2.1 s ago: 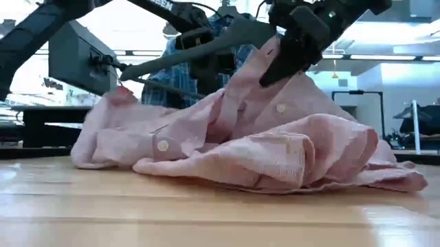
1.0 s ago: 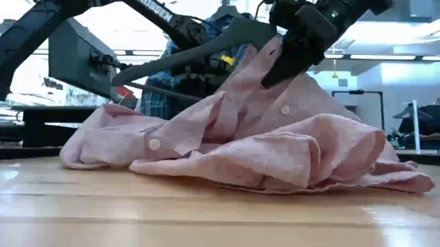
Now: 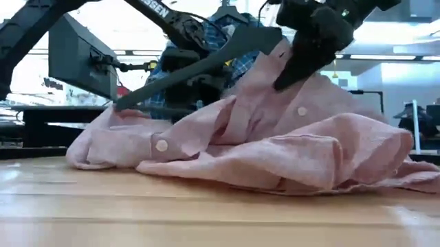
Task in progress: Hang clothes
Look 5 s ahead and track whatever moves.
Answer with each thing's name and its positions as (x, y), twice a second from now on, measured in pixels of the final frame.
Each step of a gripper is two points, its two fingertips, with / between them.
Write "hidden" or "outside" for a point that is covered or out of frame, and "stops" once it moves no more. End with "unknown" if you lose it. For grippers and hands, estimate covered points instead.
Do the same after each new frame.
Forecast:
pink button-up shirt: (265, 134) (297, 127) (323, 120) (323, 122) (323, 123) (323, 123) (323, 123) (316, 123) (309, 120) (285, 110) (277, 115)
dark grey clothes hanger: (244, 74) (269, 55) (292, 43) (293, 46) (294, 49) (294, 49) (293, 51) (294, 54) (309, 52) (292, 69) (272, 83)
robot's left gripper: (172, 126)/(172, 125) (168, 88)/(168, 88) (173, 83)/(173, 83) (177, 51)/(177, 50) (178, 86)/(188, 74) (183, 122)/(194, 115) (175, 132)/(186, 129) (161, 150)/(161, 150) (154, 119)/(154, 119) (214, 7)/(214, 7) outside
robot's right gripper: (275, 87)/(275, 87) (309, 76)/(308, 77) (323, 59)/(322, 60) (329, 63)/(328, 63) (325, 65)/(324, 65) (324, 65)/(323, 65) (323, 64)/(322, 64) (328, 67)/(327, 67) (349, 67)/(348, 67) (330, 90)/(329, 90) (291, 109)/(291, 110)

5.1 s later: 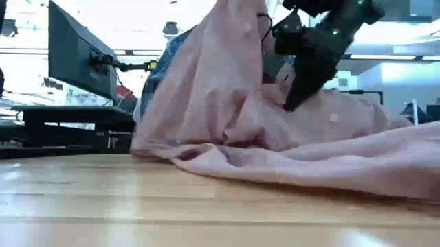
pink button-up shirt: (275, 117) (285, 106) (268, 103) (266, 100) (261, 93) (256, 89) (252, 86) (232, 79) (225, 73) (223, 71) (222, 70)
dark grey clothes hanger: (268, 86) (269, 58) (265, 45) (259, 38) (251, 29) (245, 19) (240, 12) hidden hidden hidden hidden
robot's left gripper: outside outside outside outside outside (237, 18)/(237, 10) (237, 12)/(237, 11) outside outside outside outside
robot's right gripper: (287, 110)/(287, 110) (281, 67)/(282, 67) (275, 47)/(275, 47) (276, 45)/(276, 45) (273, 33)/(273, 34) (271, 24)/(271, 25) (272, 14)/(273, 17) outside outside outside (308, 4)/(308, 11)

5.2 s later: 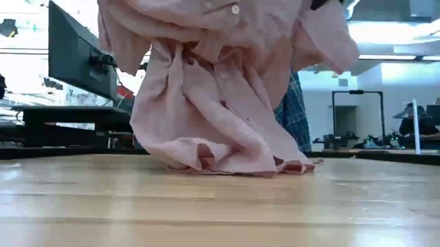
pink button-up shirt: (221, 70) (213, 69) (210, 68) (206, 68) (200, 70) (194, 72) (194, 68) (194, 68) (200, 70) (201, 71) (206, 73)
robot's right gripper: (312, 11)/(312, 11) (332, 21)/(332, 21) (334, 5)/(334, 5) outside/(325, 14) (294, 24)/(297, 34) (289, 14)/(288, 27) (317, 22)/(317, 22) outside outside outside outside

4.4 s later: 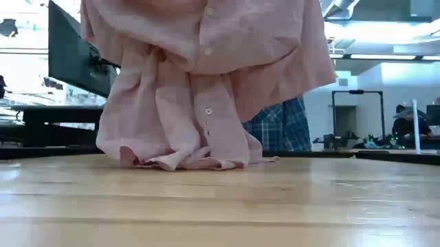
pink button-up shirt: (201, 71) (201, 71) (227, 81) (249, 88) (237, 81) (251, 82) (256, 79) (251, 82) (248, 83) stops
dark grey clothes hanger: hidden hidden hidden (232, 7) (230, 1) (241, 8) (246, 5) (246, 14) (242, 21) (238, 23) (237, 23)
robot's right gripper: outside outside outside outside outside outside outside outside/(280, 0) (287, 14)/(292, 20) (326, 15)/(334, 23) outside/(332, 7)

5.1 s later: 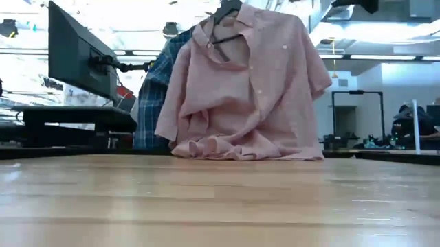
pink button-up shirt: (245, 86) (245, 86) (245, 86) (245, 86) (245, 86) (245, 86) (241, 85) (237, 84) (238, 83) (241, 81) (234, 79)
dark grey clothes hanger: (237, 23) (237, 23) (237, 23) (237, 23) (237, 23) (237, 23) (235, 21) (233, 20) (234, 16) (237, 13) hidden
robot's left gripper: outside outside outside outside outside outside (167, 3)/outside (166, 7)/(170, 4) (166, 7)/(170, 4) (166, 7)/(170, 4) (166, 4)/outside
robot's right gripper: outside/(329, 5) outside/(277, 20) (225, 10)/(228, 32) (214, 22)/(215, 44) outside (290, 15)/(296, 19) (283, 13)/(287, 19) (274, 18)/(275, 25) (267, 20)/(268, 22) (272, 10)/(273, 11) outside

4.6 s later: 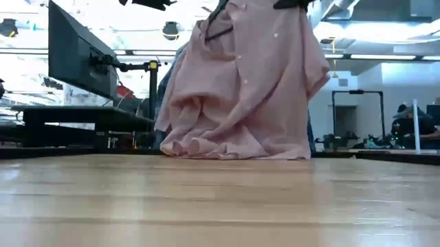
pink button-up shirt: (242, 81) (232, 79) (221, 76) (213, 74) (210, 73) (203, 74) (197, 75) (189, 77) (175, 86) (167, 98) (180, 122)
robot's left gripper: (166, 7)/(170, 4) (165, 1)/outside outside outside outside outside outside outside outside outside outside
robot's right gripper: (275, 6)/(275, 6) outside outside outside outside outside outside (296, 9)/(296, 9) (328, 32)/(328, 32) (265, 40)/(265, 40) (253, 55)/(253, 56)

